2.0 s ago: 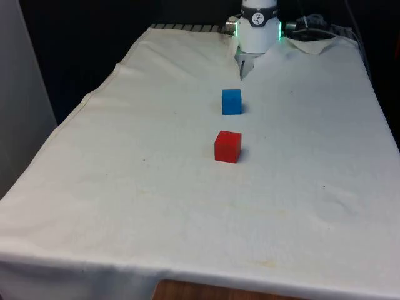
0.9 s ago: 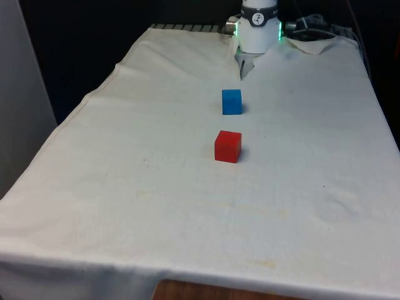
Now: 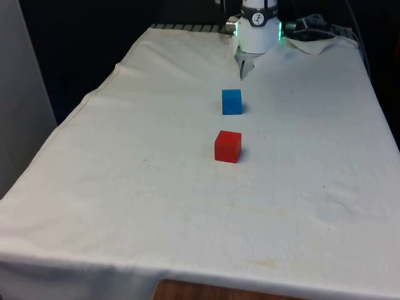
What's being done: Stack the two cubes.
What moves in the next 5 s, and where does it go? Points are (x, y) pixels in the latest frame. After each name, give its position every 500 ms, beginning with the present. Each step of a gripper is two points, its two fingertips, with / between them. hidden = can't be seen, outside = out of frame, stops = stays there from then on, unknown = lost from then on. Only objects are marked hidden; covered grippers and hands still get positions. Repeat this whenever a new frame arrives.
black two-finger gripper: (224, 14)/(266, 11) (216, 23)/(257, 20) (212, 28)/(252, 25) (211, 34)/(250, 31) (214, 44)/(252, 41) (210, 53)/(248, 51) (209, 63)/(246, 60) (207, 73)/(244, 70) (206, 81)/(243, 77) (206, 81)/(243, 77) (211, 83)/(248, 80)

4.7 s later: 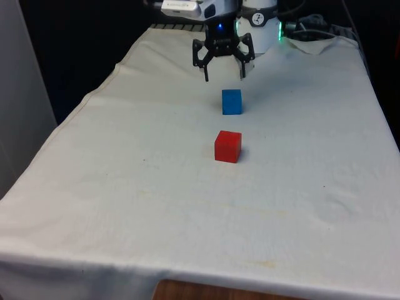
blue cube: (232, 102) (232, 102) (232, 102) (232, 102) (232, 102) (232, 102) (232, 102) (230, 102) (229, 102) (229, 95) (230, 86)
black two-finger gripper: (207, 81)/(244, 77) (213, 85)/(250, 81) (216, 91)/(252, 88) (216, 96)/(252, 93) (216, 98)/(252, 96) (214, 104)/(250, 103) (213, 108)/(248, 106) (216, 110)/(243, 109) (217, 111)/(240, 110) (217, 105)/(241, 103) (218, 97)/(242, 94)

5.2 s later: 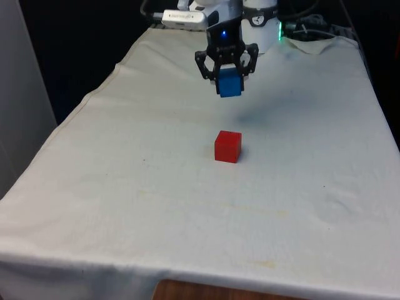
blue cube: (230, 82) (233, 85) (235, 87) (238, 89) (233, 100) (227, 113) (225, 120) (226, 124) (227, 127) (229, 128) (230, 129)
black two-finger gripper: (218, 94)/(242, 91) (221, 96)/(246, 93) (223, 98)/(249, 96) (226, 100)/(252, 98) (220, 111)/(246, 109) (213, 124)/(240, 123) (212, 131)/(239, 130) (212, 135)/(240, 134) (213, 138)/(241, 137) (214, 139)/(245, 137) (207, 133)/(252, 132)

